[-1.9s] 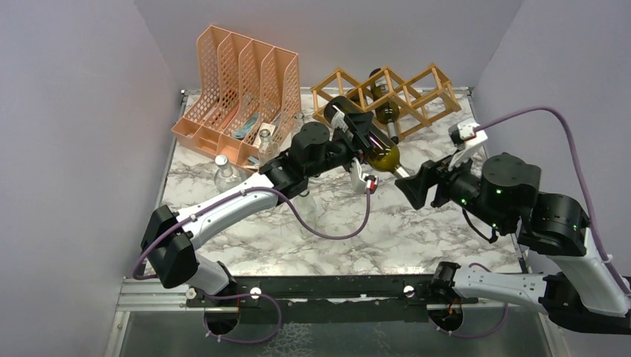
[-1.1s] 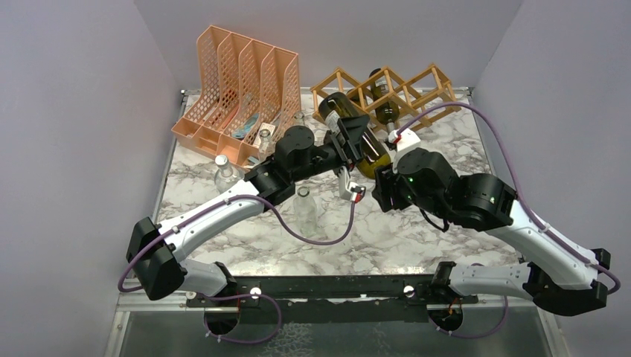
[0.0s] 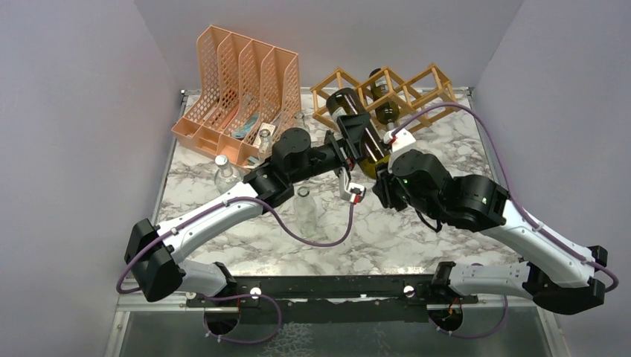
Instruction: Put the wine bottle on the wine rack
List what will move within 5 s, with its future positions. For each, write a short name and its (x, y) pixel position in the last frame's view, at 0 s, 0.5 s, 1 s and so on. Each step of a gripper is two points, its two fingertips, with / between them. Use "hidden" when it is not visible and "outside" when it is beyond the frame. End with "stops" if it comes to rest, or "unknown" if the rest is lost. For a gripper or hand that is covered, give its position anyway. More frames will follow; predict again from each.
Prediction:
dark green wine bottle: (359, 132) (392, 87) (410, 118) (422, 144) (414, 148) (408, 147) (406, 137) (405, 127) (403, 117) stops
robot's left gripper: (371, 116)/(362, 135) (362, 105)/(364, 133) (331, 80)/(361, 108) (299, 85)/(337, 103) (294, 91)/(332, 110) (293, 93)/(330, 111) (294, 95)/(331, 113) (297, 97)/(332, 116) (298, 100)/(332, 118) (292, 104)/(325, 122) (289, 110)/(323, 126)
robot's right gripper: (377, 186)/(386, 181) (395, 142)/(405, 141) (419, 162)/(428, 162) (420, 187)/(429, 188) (407, 192)/(415, 193) (404, 181)/(411, 182) (399, 170)/(406, 171) (397, 157)/(404, 158) (395, 143)/(407, 143) (395, 135)/(411, 136) (404, 131)/(423, 132)

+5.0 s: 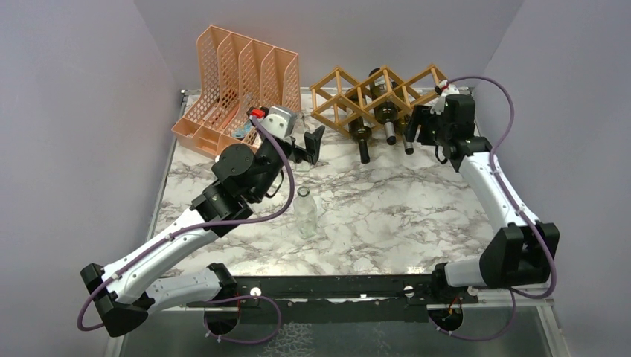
round clear glass bottle: (307, 214) (307, 214) (307, 214) (307, 214) (312, 211) (332, 196) (346, 184) (349, 178) (350, 178) (351, 178) (355, 178)
robot's left gripper: (289, 110)/(323, 126) (279, 109)/(316, 124) (270, 107)/(308, 121) (261, 113)/(299, 126) (267, 119)/(304, 130) (291, 137)/(322, 153) (328, 171)/(348, 194) (335, 173)/(352, 196) (336, 178)/(351, 199) (342, 178)/(351, 194) (349, 168)/(352, 186)
robot's right gripper: (403, 131)/(423, 132) (368, 142)/(381, 134) (313, 188)/(319, 167) (297, 199)/(299, 181) (304, 200)/(305, 191) (337, 167)/(344, 160) (359, 153)/(368, 152) (362, 154)/(371, 156) (363, 154)/(371, 156) (362, 153)/(379, 157) (383, 155)/(407, 151)

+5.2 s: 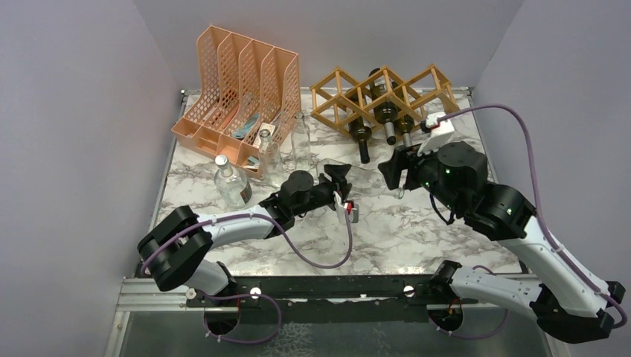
round clear glass bottle: (357, 178) (355, 164) (358, 166) (359, 166) (357, 168) (357, 166) (361, 156) (356, 147) (343, 143) (343, 129) (340, 119)
robot's left gripper: (352, 167)/(352, 184) (363, 157)/(359, 170) (368, 160)/(364, 172) (367, 160)/(363, 172) (366, 163)/(362, 176) (361, 160)/(358, 175) (357, 145)/(358, 172) (298, 115)/(328, 138) (265, 112)/(302, 122) stops
robot's right gripper: (380, 164)/(404, 157) (366, 184)/(388, 174) (368, 187)/(393, 176) (367, 193)/(388, 182) (364, 197)/(383, 187) (362, 193)/(378, 185) (363, 179)/(380, 173) (355, 166)/(373, 164) (336, 163)/(354, 163) (340, 147)/(357, 150) (333, 133)/(348, 135)

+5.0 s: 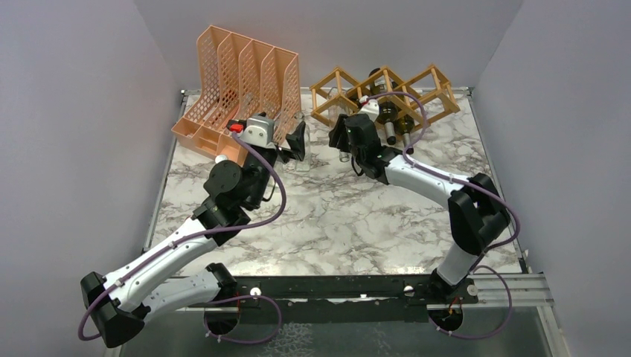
slim clear glass bottle: (301, 144) (301, 144) (301, 144) (301, 144) (301, 144) (301, 144) (301, 144) (306, 148) (316, 154) (334, 165) (352, 178)
robot's left gripper: (267, 112)/(304, 122) (269, 114)/(306, 124) (270, 114)/(306, 124) (269, 115)/(306, 124) (260, 112)/(297, 119) (256, 112)/(294, 118) (256, 112)/(294, 118) (256, 112)/(294, 119) (263, 114)/(300, 120) (309, 152)/(334, 172) (338, 171)/(354, 197)
robot's right gripper: (333, 133)/(348, 135) (329, 119)/(344, 123) (326, 120)/(346, 124) (329, 112)/(353, 115) (311, 126)/(330, 116) (291, 130)/(307, 119) (289, 123)/(300, 115) (290, 119)/(297, 114) (310, 125)/(316, 120) (337, 137)/(345, 133) (355, 150)/(363, 146)

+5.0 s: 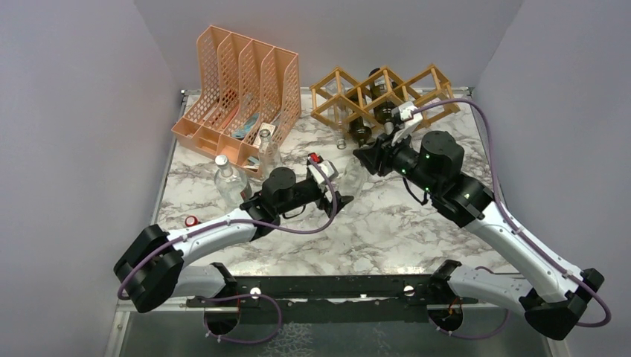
slim clear glass bottle: (352, 178) (352, 185) (351, 187) (358, 180) (364, 174) (364, 169) (367, 162) (380, 154) (404, 154) (426, 150) (435, 134)
robot's left gripper: (337, 171)/(353, 197) (351, 182)/(359, 207) (353, 186)/(357, 206) (354, 170)/(355, 189) (363, 148)/(361, 162) (362, 146)/(359, 160) (360, 144)/(357, 162) (349, 132)/(355, 161) (312, 112)/(342, 131) (309, 125)/(339, 138) (307, 121)/(338, 133)
robot's right gripper: (355, 150)/(363, 146) (357, 164)/(362, 156) (356, 170)/(367, 153) (367, 156)/(384, 143) (362, 173)/(380, 163) (357, 185)/(376, 176) (358, 186)/(374, 178) (375, 168)/(394, 163) (402, 140)/(423, 139) (420, 164)/(440, 167) (421, 151)/(438, 156)

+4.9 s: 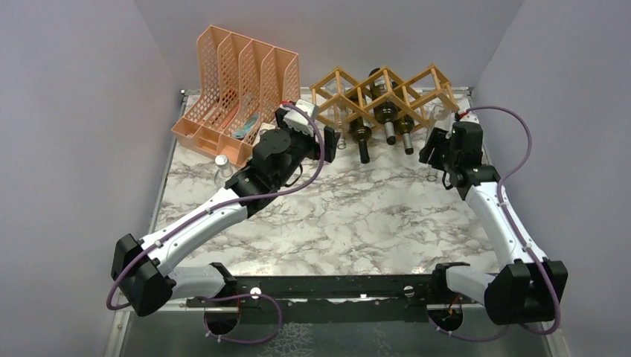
slim clear glass bottle: (435, 136) (434, 126) (432, 121) (431, 111) (429, 102) stops
robot's left gripper: (308, 120)/(338, 132) (303, 122)/(334, 135) (302, 121)/(333, 134) (303, 119)/(334, 132) (305, 118)/(336, 132) (308, 122)/(338, 136) (308, 123)/(338, 137) (305, 121)/(336, 135) (284, 112)/(319, 124) (244, 105)/(283, 110) (232, 109)/(272, 111)
robot's right gripper: (422, 152)/(440, 157) (421, 142)/(437, 147) (421, 137)/(436, 140) (421, 126)/(435, 127) (420, 121)/(435, 120) (419, 116)/(433, 115) (416, 113)/(439, 110) (424, 103)/(450, 103) (380, 121)/(401, 114) (287, 163)/(302, 147) (257, 148)/(273, 134)

